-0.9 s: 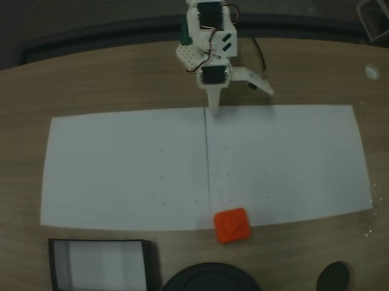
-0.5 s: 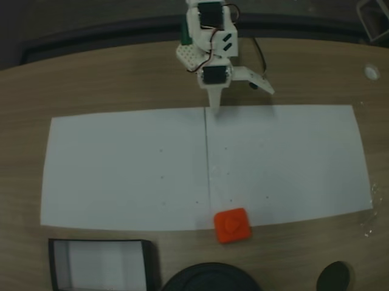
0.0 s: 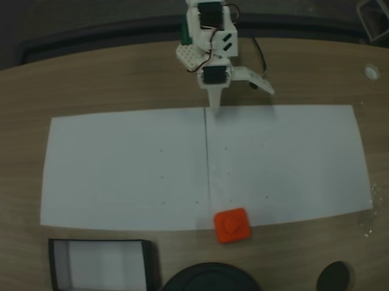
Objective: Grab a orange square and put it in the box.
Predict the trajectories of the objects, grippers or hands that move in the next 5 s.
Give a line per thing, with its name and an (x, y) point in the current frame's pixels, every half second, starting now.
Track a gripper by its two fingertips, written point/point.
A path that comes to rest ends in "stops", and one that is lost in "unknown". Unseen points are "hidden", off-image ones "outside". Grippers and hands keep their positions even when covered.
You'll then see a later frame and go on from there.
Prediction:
orange square block: (232, 226) (232, 226) (232, 226) (232, 226) (232, 226) (232, 226) (232, 226) (222, 227) (179, 237) (111, 253) (95, 262)
gripper: (218, 124)/(218, 124) (218, 124)/(218, 124) (218, 124)/(218, 124) (226, 108)/(221, 110) (250, 137)/(238, 126) (256, 205)/(245, 179) (240, 231)/(234, 204) (240, 238)/(235, 225) (144, 267)/(146, 256) (65, 265)/(72, 259) (79, 274)/(85, 267)

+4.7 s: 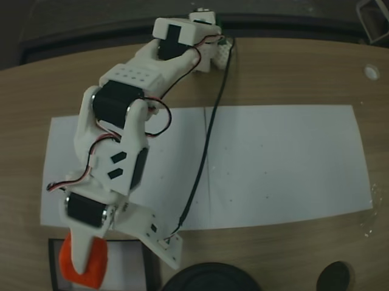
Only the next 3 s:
orange square block: (83, 260) (102, 263) (121, 266) (118, 264) (116, 263) stops
gripper: (76, 272)/(82, 266) (86, 275)/(91, 268) (90, 271)/(102, 259) (121, 187)/(121, 187) outside outside (220, 1)/(220, 1)

